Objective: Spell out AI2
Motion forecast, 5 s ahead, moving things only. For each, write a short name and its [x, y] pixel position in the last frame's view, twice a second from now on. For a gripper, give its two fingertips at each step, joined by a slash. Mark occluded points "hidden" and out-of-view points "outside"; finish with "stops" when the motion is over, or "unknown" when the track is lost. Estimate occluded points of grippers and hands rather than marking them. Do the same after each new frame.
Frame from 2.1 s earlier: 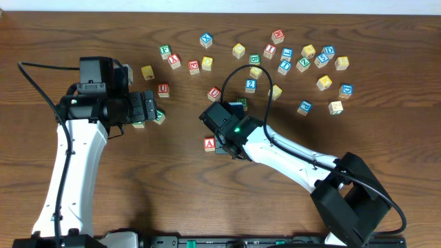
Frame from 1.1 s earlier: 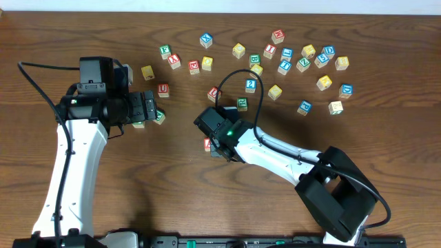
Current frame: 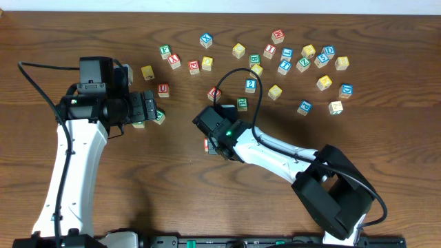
robot's right gripper: [220, 140]/[227, 140] [220, 140]/[226, 140] [220, 141]/[227, 140] [218, 142]/[227, 142] [218, 143]/[227, 142] [218, 143]/[228, 142] [219, 143]/[229, 143] [219, 143]/[229, 143] [217, 137]/[227, 136] [214, 127]/[224, 126] [219, 86]/[233, 87]

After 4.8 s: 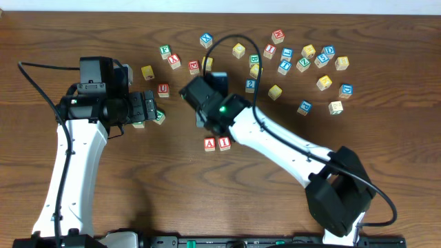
robot's right gripper: [208, 107]/[222, 107] [248, 70]/[262, 73] [242, 84]/[258, 86] [249, 76]/[266, 79] [248, 79]/[265, 80] [245, 83]/[261, 85] [244, 80]/[260, 81] [245, 79]/[260, 80] [245, 81]/[258, 82] [249, 82]/[255, 83] [248, 84]/[255, 84]

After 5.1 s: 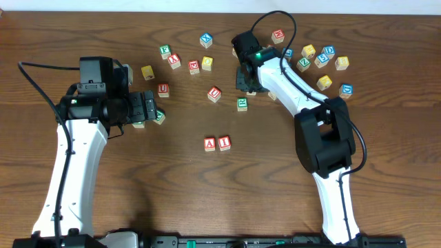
blue number 2 block: [252, 88] [261, 86] hidden hidden hidden hidden hidden hidden hidden hidden hidden
robot's right gripper: [249, 85]/[255, 85] [260, 77]/[266, 77] [259, 100]/[265, 100] [252, 128]/[259, 128] [239, 135]/[245, 135] [235, 136]/[241, 135] [230, 138]/[237, 137] stops

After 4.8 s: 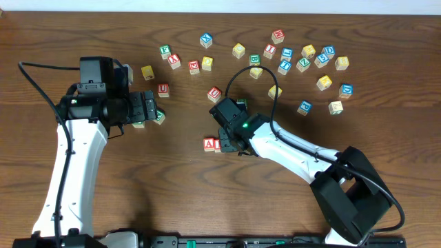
robot's right gripper: [230, 140]/[236, 139] [228, 141]/[234, 141] [227, 141]/[237, 140] [227, 140]/[237, 139] [228, 139]/[237, 138] [228, 139]/[237, 138] [229, 140]/[238, 139] [228, 138]/[237, 137] [223, 124]/[232, 123] [227, 122]/[235, 121] [232, 118]/[235, 118]

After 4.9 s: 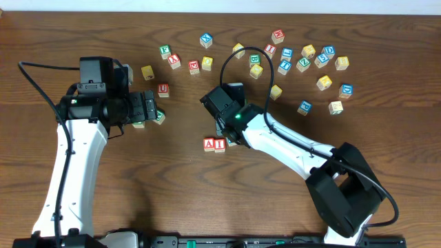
robot's right gripper: [231, 118]/[236, 117] [234, 122]/[234, 122] [233, 125]/[233, 125] [235, 130]/[235, 130] [232, 134]/[232, 134] [235, 132]/[235, 132] [249, 140]/[249, 140] [244, 151]/[244, 151] [235, 152]/[235, 152] [234, 155]/[234, 155] [234, 157]/[234, 157]

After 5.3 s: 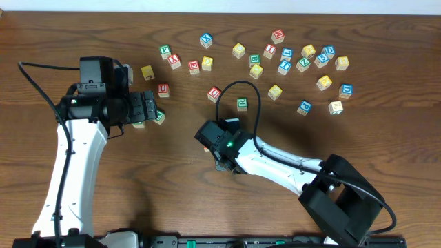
robot's right gripper: [233, 155]/[233, 155] [231, 154]/[231, 154] [224, 161]/[224, 161] [222, 157]/[222, 157] [223, 153]/[223, 153] [224, 162]/[224, 162] [240, 162]/[240, 162] [250, 148]/[250, 148] [241, 141]/[241, 141] [239, 144]/[239, 144] [238, 144]/[238, 144]

